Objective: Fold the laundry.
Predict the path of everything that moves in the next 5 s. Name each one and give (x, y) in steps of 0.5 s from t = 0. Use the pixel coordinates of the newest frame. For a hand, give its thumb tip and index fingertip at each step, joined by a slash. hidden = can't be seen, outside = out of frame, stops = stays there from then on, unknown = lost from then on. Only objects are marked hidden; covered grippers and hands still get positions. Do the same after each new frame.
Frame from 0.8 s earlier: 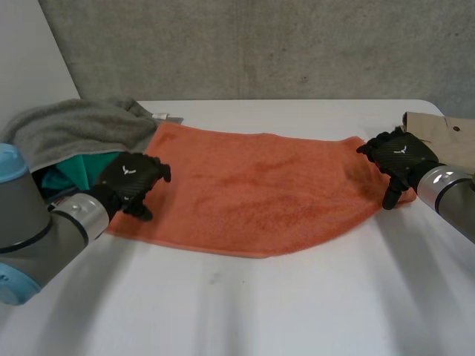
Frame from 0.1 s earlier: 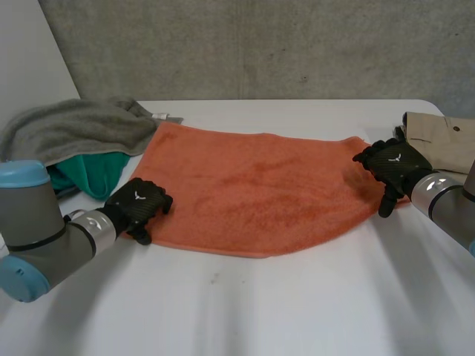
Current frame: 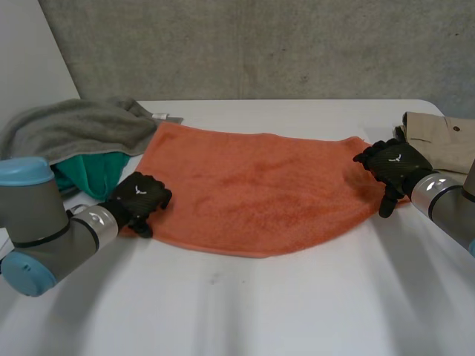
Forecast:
orange towel: (257, 190) (263, 183) (289, 187) (267, 196) (265, 196) (263, 197) (277, 196) (280, 199) (276, 202) (273, 202) (274, 133)
left robot hand: (148, 235)/(163, 208) (146, 200)/(154, 185) (145, 195)/(146, 185) (160, 214)/(161, 202) (156, 203)/(157, 192) (153, 193)/(153, 183) (143, 182)/(142, 172) (147, 189)/(145, 179) (151, 194)/(150, 184) (150, 193)/(148, 183) (127, 101)/(128, 93)
right robot hand: (384, 214)/(354, 159) (384, 218)/(367, 184) (432, 158)/(425, 147) (366, 170)/(343, 120) (383, 196)/(356, 148) (401, 223)/(368, 176) (429, 199)/(409, 169) (415, 184)/(400, 149) (407, 191)/(383, 152) (403, 197)/(383, 175) (391, 202)/(379, 193)

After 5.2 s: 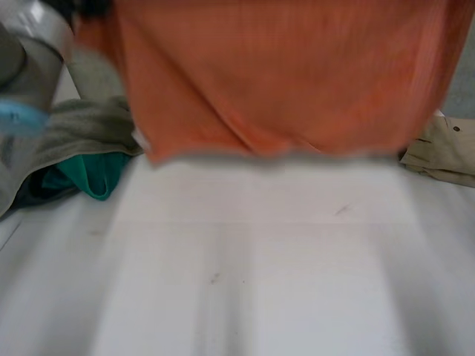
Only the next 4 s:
orange towel: (278, 63) (249, 108) (256, 174) (258, 178) (270, 196) (272, 200) (275, 195) (276, 193) (279, 191)
left robot hand: (104, 9)/(108, 1) (126, 106)/(125, 95) (145, 219)/(151, 195) (121, 228)/(125, 208) (105, 267)/(110, 253) (118, 249)/(136, 218) (125, 235)/(137, 213) (129, 232)/(141, 210) (128, 239)/(141, 213)
right robot hand: outside (416, 90)/(408, 77) (417, 197)/(408, 186) (427, 209)/(415, 198) (458, 246)/(440, 231) (450, 224)/(437, 210) (443, 211)/(434, 198) (445, 212)/(435, 198) (448, 211)/(439, 197)

